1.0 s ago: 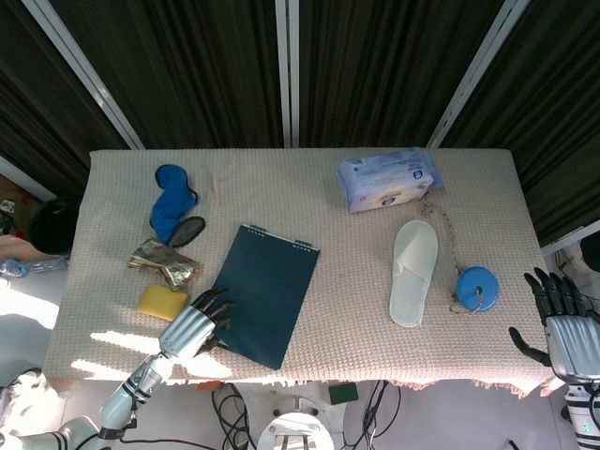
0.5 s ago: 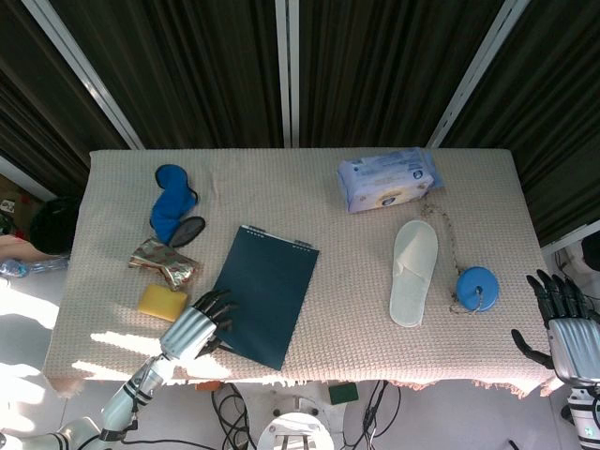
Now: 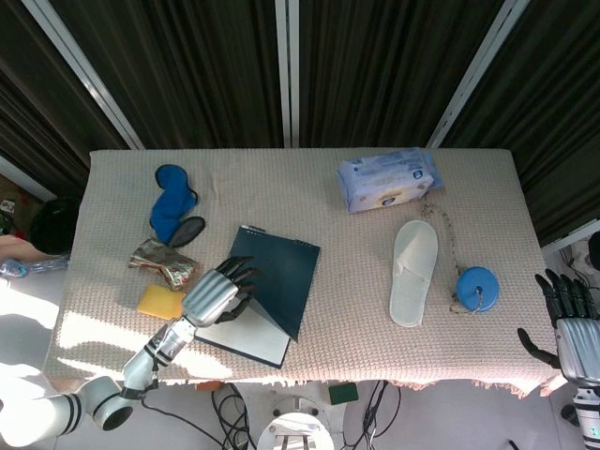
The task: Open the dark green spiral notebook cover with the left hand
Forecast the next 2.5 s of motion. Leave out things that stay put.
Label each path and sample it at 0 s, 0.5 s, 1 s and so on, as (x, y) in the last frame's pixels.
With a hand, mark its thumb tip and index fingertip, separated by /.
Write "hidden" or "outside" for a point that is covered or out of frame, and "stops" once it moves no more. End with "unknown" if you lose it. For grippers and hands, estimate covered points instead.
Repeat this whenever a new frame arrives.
dark green spiral notebook: (260, 294) (261, 283) (258, 251) (268, 250) stops
left hand: (251, 295)/(262, 273) (261, 227)/(272, 204) (231, 176)/(229, 152) (233, 149)/(215, 119) (243, 163)/(228, 121) (185, 272)/(175, 219)
right hand: (519, 329)/(536, 275) (533, 325)/(555, 272) (538, 321)/(561, 268) (533, 321)/(555, 268) (532, 321)/(554, 269) (529, 325)/(550, 274)

